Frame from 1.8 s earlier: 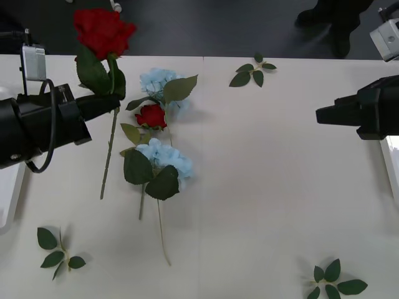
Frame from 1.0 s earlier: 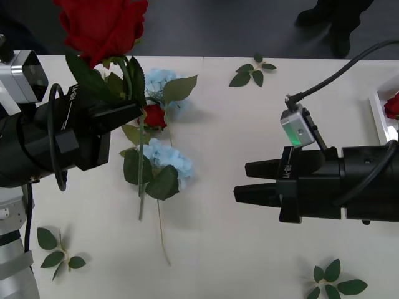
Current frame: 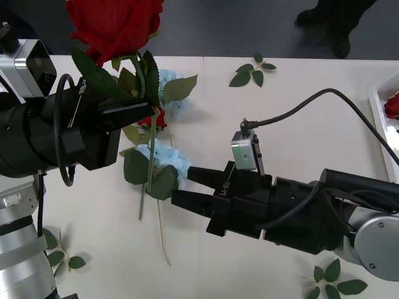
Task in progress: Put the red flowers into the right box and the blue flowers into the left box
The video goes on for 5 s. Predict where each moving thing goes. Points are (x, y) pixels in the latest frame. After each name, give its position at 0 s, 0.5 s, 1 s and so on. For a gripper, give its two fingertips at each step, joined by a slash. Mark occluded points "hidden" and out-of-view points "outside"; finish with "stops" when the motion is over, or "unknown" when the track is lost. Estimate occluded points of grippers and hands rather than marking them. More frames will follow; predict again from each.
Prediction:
red rose with broad dark leaves: (127, 64) (127, 64) (127, 64) (129, 65) (149, 62) (191, 48) (278, 40) (372, 33) (396, 3) hidden hidden
robot's left gripper: (149, 102)/(149, 101) (149, 102)/(149, 101) (149, 102)/(149, 101) (149, 102)/(149, 101) (147, 124)/(151, 82) (146, 132)/(151, 77) (160, 104)/(163, 70) (132, 107)/(122, 87) (124, 110)/(101, 96) (126, 121)/(96, 113) (127, 116)/(95, 118)
robot's right gripper: (172, 191)/(186, 172) (150, 182)/(165, 165) (128, 173)/(144, 157) (136, 162)/(137, 162) (137, 159)/(138, 159) (155, 156)/(156, 155) (239, 106)/(239, 105) (350, 100)/(350, 99) outside outside outside

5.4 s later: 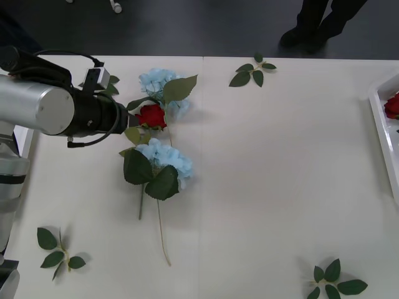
red rose with olive leaves: (145, 148) (145, 148) (145, 148) (145, 148) (145, 148) (143, 144) (134, 121) (124, 99) (128, 90) (138, 87) (152, 96)
blue hydrangea with olive leaves: (165, 105) (165, 105) (165, 105) (165, 105) (165, 105) (167, 105) (176, 104) (186, 104) stops
robot's left gripper: (136, 121)/(103, 121) (147, 118)/(115, 119) (157, 126)/(125, 124) (154, 133)/(123, 130) (159, 136)/(141, 134) (152, 137)/(150, 137) (155, 121)/(155, 121) (128, 88)/(128, 88) (123, 74)/(123, 74) (151, 93)/(151, 93) (166, 109)/(166, 109)
robot's right gripper: outside outside outside outside (364, 124)/(392, 118) (334, 120)/(356, 115) (295, 140)/(315, 132) (283, 143)/(301, 129) (283, 142)/(300, 129) (277, 144)/(292, 131) (267, 156)/(280, 132)

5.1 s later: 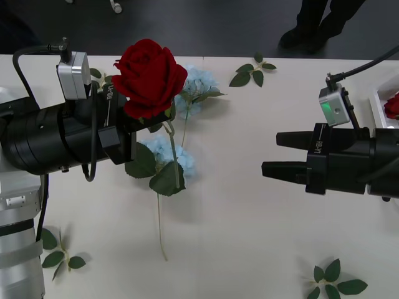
red rose with olive leaves: (155, 98) (178, 97) (178, 97) (178, 97) (178, 96) (190, 92) (249, 77) (308, 62) (359, 53) (381, 50) (397, 31)
robot's left gripper: (168, 108)/(168, 108) (191, 111)/(191, 110) (191, 111)/(191, 110) (191, 111)/(191, 110) (191, 111)/(191, 110) (192, 128)/(190, 95) (193, 136)/(189, 89) (187, 138)/(182, 94) (150, 115)/(141, 89) (128, 120)/(104, 109) (135, 148)/(102, 145)
robot's right gripper: (264, 164)/(276, 138) (227, 200)/(239, 169) (192, 193)/(207, 160) (168, 179)/(183, 150) (177, 164)/(177, 163) (178, 161)/(179, 160) (189, 154)/(189, 154) (238, 132)/(238, 132) (332, 121)/(332, 121) outside outside

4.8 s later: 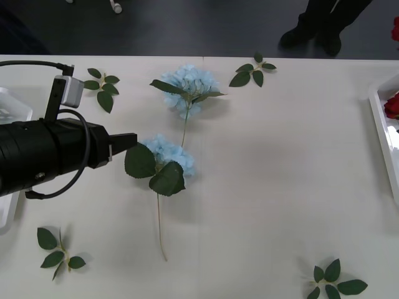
blue hydrangea with dark leaves: (160, 177) (160, 177) (160, 177) (160, 177) (160, 177) (161, 178) (129, 156) (96, 134) (62, 116) (20, 115) hidden
robot's left gripper: (133, 139)/(101, 130) (145, 168)/(109, 167) (169, 187)/(132, 186) (178, 203)/(143, 200) (180, 206)/(146, 202) (175, 208)/(149, 206) (163, 205)/(162, 205) (136, 174)/(135, 174) (67, 148)/(67, 148) outside outside
robot's right gripper: outside outside outside outside outside outside outside (363, 128)/(392, 121) (329, 129)/(353, 123) (298, 135)/(320, 133) (258, 132)/(280, 127)

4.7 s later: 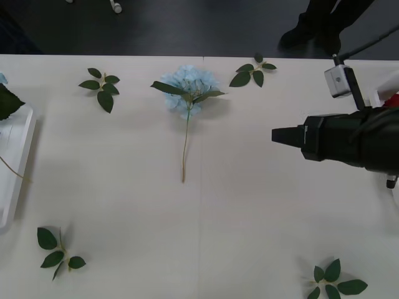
blue hydrangea with dark leaves: (3, 115) hidden hidden (9, 137) stops
blue hydrangea with olive leaves: (188, 103) (188, 103) (188, 103) (188, 103) (188, 103) (188, 103) (188, 103) (188, 103) (184, 103) (197, 86) (219, 60)
robot's left gripper: outside outside outside outside (15, 134)/outside (43, 121)/(19, 131) (57, 121)/(30, 129) (77, 125)/(52, 132) (88, 122)/(67, 130) (84, 124)/(66, 120) (82, 136)/(76, 120)
robot's right gripper: (275, 133)/(297, 130) (242, 130)/(263, 125) (217, 120)/(240, 118) (195, 117)/(218, 116) (176, 125)/(199, 125) (175, 130)/(198, 129) (172, 133)/(195, 131) (167, 128)/(189, 128) (178, 128)/(178, 128) (185, 116)/(185, 116) (224, 93)/(224, 93)

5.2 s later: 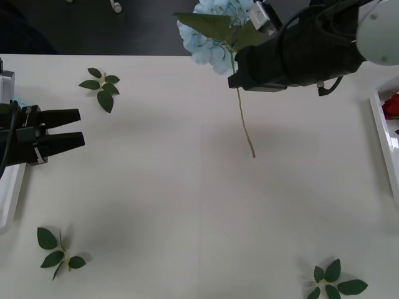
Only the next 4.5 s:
blue hydrangea with olive leaves: (226, 50) (208, 67) (176, 76) (151, 88) (131, 93) (129, 79) (129, 79) (129, 80) (129, 80) (112, 65)
robot's left gripper: (82, 137)/(79, 115) (84, 129)/(84, 104) (93, 137)/(95, 108) (107, 144)/(109, 116) (108, 163)/(112, 134) (135, 178)/(140, 150) (164, 185)/(167, 158) (176, 178)/(177, 166) (176, 172)/(176, 172) (168, 166)/(168, 166)
robot's right gripper: (231, 82)/(231, 82) (230, 110)/(230, 110) (191, 128)/(191, 128) (144, 152)/(144, 152) (146, 140)/(146, 139) (142, 130)/(142, 130) (142, 130)/(142, 130) (142, 130)/(142, 130) (142, 130)/(142, 130) (136, 147)/(148, 116)

